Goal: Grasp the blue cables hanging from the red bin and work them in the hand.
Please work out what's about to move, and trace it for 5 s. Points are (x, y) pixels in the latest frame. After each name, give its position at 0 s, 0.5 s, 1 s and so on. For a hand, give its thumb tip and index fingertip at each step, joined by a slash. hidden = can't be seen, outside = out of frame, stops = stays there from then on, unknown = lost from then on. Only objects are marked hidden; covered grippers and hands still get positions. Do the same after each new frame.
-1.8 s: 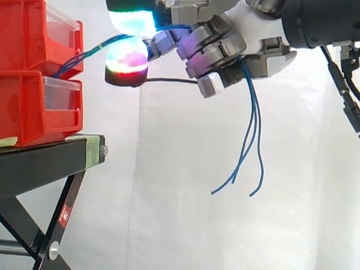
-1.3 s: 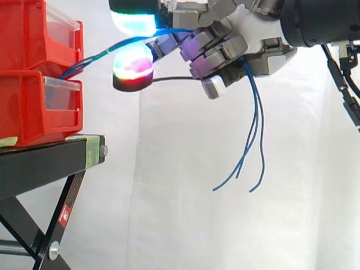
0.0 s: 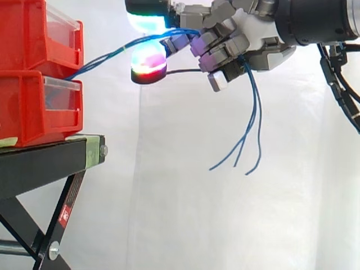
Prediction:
blue cable bundle: (182, 69) (181, 67) (177, 63) (172, 57) (171, 56) (170, 54) (169, 53) (170, 54) (171, 54) (171, 55) (173, 56)
five-fingered robot hand: (144, 26)/(148, 52) (141, 25)/(143, 49) (135, 19)/(137, 42) (129, 9)/(131, 33) (129, 6)/(129, 32) (130, 3)/(127, 31) (129, 2)/(125, 30) (129, 11)/(124, 33) (132, 17)/(124, 36) (132, 18)/(123, 37) (132, 18)/(122, 40)

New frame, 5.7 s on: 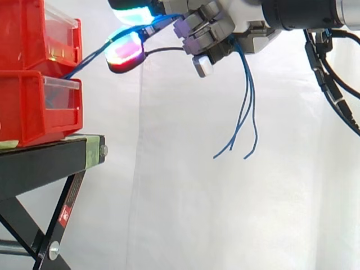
blue cable bundle: (175, 58) (181, 66) (181, 79) (181, 81) (183, 72) (187, 60) (190, 46) (187, 38) (183, 34) (181, 34) (181, 37)
five-fingered robot hand: (132, 18)/(121, 43) (136, 28)/(126, 53) (143, 46)/(134, 67) (147, 50)/(140, 70) (149, 41)/(144, 64) (147, 24)/(145, 51) (150, 7)/(153, 31) (149, 1)/(154, 16) (143, 0)/(146, 13) (138, 0)/(137, 16) (138, 1)/(134, 21)

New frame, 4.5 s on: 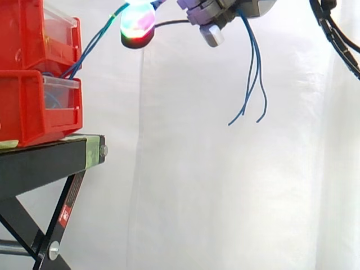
blue cable bundle: (181, 34) (181, 37) (177, 35) (177, 39) (177, 44) (177, 48) (187, 46) (196, 44) (200, 42) (196, 37) (194, 31)
five-fingered robot hand: (138, 0)/(137, 16) (138, 1)/(134, 21) (136, 0)/(139, 17) (135, 5)/(136, 23) (134, 9)/(133, 29) (133, 13)/(130, 35) (146, 14)/(142, 36) (158, 14)/(153, 37) (165, 12)/(159, 36) (160, 5)/(154, 27) (153, 0)/(148, 17)

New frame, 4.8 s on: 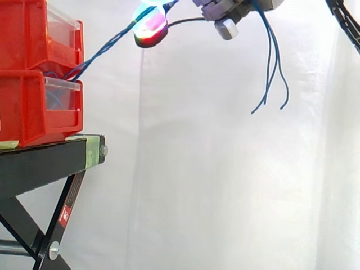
blue cable bundle: (193, 31) (195, 31) (196, 32) (198, 33) (200, 35) (200, 35) (198, 33) (197, 33) (194, 31) stops
five-fingered robot hand: (154, 0)/(148, 17) (151, 0)/(147, 16) (150, 0)/(148, 18) (150, 0)/(149, 20) (150, 0)/(151, 21) (151, 0)/(154, 20) (154, 0)/(159, 11) (156, 0)/(161, 10) (156, 0)/(160, 9) (155, 0)/(156, 11) (154, 0)/(153, 14)

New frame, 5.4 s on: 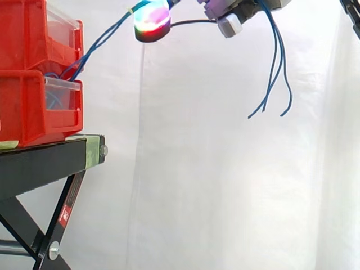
blue cable bundle: (193, 29) (194, 29) (194, 29) (194, 29) (195, 30) (196, 30) (195, 29) (193, 28) (189, 25) (186, 25) (183, 27)
five-fingered robot hand: (152, 0)/(151, 12) (152, 0)/(149, 14) (151, 0)/(147, 16) (151, 0)/(146, 15) (149, 0)/(145, 15) (148, 0)/(144, 15) (146, 0)/(144, 12) (143, 0)/(143, 7) (140, 0)/(140, 3) (137, 0)/(136, 0) (132, 0)/(131, 0)

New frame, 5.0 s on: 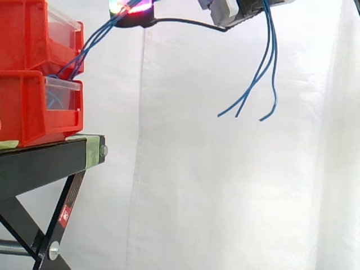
blue cable bundle: (183, 27) (186, 28) (190, 37) (195, 46) (199, 52) (196, 44) (196, 23) (194, 19) stops
five-fingered robot hand: (132, 0)/(131, 0) (130, 0)/(128, 0) (142, 1)/(138, 15) (154, 2)/(148, 31) (163, 3)/(155, 42) (161, 0)/(152, 33) (152, 0)/(145, 9) (148, 0)/(143, 1) stops

